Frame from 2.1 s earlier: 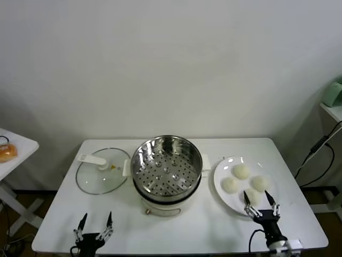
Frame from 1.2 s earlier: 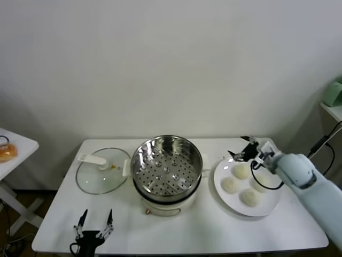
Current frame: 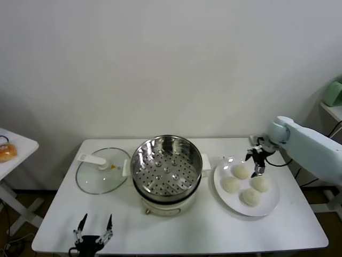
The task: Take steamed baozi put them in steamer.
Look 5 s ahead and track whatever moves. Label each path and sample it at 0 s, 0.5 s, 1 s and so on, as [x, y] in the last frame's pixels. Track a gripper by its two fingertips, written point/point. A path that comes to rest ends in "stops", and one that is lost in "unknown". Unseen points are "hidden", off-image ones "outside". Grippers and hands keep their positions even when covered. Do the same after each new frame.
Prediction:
white baozi: [241, 171] [240, 171] [240, 166] [233, 149] [200, 136] [177, 144] [170, 149] [167, 152] [165, 154] stops
robot's left gripper: [87, 213]/[111, 214] [86, 216]/[110, 216] [86, 216]/[110, 216] [86, 216]/[110, 217] [88, 217]/[112, 218] [88, 217]/[112, 217] [87, 216]/[111, 217] [86, 217]/[110, 218] [88, 218]/[112, 220] stops
robot's right gripper: [246, 162]/[252, 178] [241, 163]/[248, 179] [240, 166]/[246, 178] [231, 143]/[238, 154] [189, 127]/[202, 136] [168, 142]/[183, 147] [159, 150]/[174, 153] [157, 148]/[176, 152] [195, 126]/[211, 140] [230, 156]/[238, 174] [233, 175]/[238, 193]

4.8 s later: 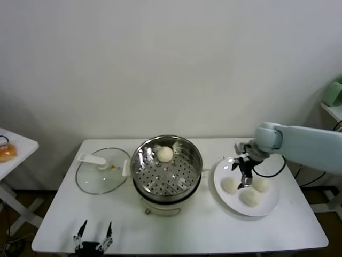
white baozi: [230, 185] [230, 185] [230, 176] [229, 155] [192, 145] [164, 151] [153, 164] [152, 168] stops
robot's right gripper: [233, 171]/[238, 190] [233, 177]/[237, 195] [231, 178]/[234, 191] [231, 150]/[235, 163] [197, 128]/[201, 143] [162, 143]/[166, 157] [153, 157]/[156, 171] [151, 155]/[156, 175] [201, 141]/[210, 160] [243, 168]/[252, 188] [249, 184]/[257, 204]

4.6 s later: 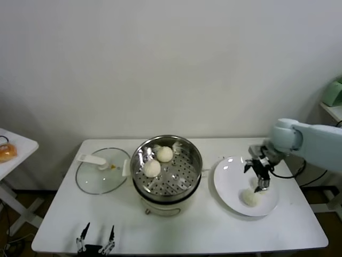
white baozi: [251, 197] [251, 197] [251, 197] [229, 182] [201, 163] [179, 171] [168, 185] stops
robot's right gripper: [245, 173]/[255, 192] [249, 186]/[257, 205] [251, 190]/[256, 206] [246, 174]/[252, 187] [206, 140]/[218, 151] [172, 169]/[187, 174] [161, 184]/[176, 187] [161, 173]/[183, 179] [221, 144]/[238, 158] [257, 162]/[268, 180] [260, 173]/[267, 191]

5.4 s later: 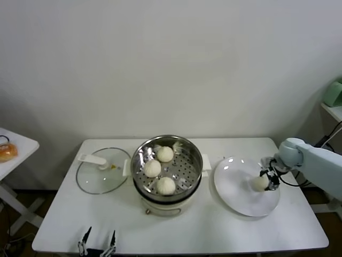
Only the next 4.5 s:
white baozi: [260, 183] [250, 160] [209, 136] [192, 153] [184, 164] [184, 168] stops
robot's left gripper: [92, 226]/[115, 230] [91, 225]/[114, 229] [92, 223]/[116, 227] [91, 223]/[114, 227] [90, 224]/[113, 227] [89, 224]/[112, 227] [90, 219]/[114, 222] [95, 218]/[118, 221] [95, 215]/[118, 218] [93, 213]/[117, 216]
robot's right gripper: [261, 176]/[267, 192] [251, 160]/[256, 172] [213, 131]/[216, 145] [188, 146]/[191, 160] [185, 157]/[188, 171] [186, 151]/[191, 170] [196, 118]/[194, 138] [212, 109]/[199, 127] [231, 141]/[211, 152] [246, 193]/[223, 198]

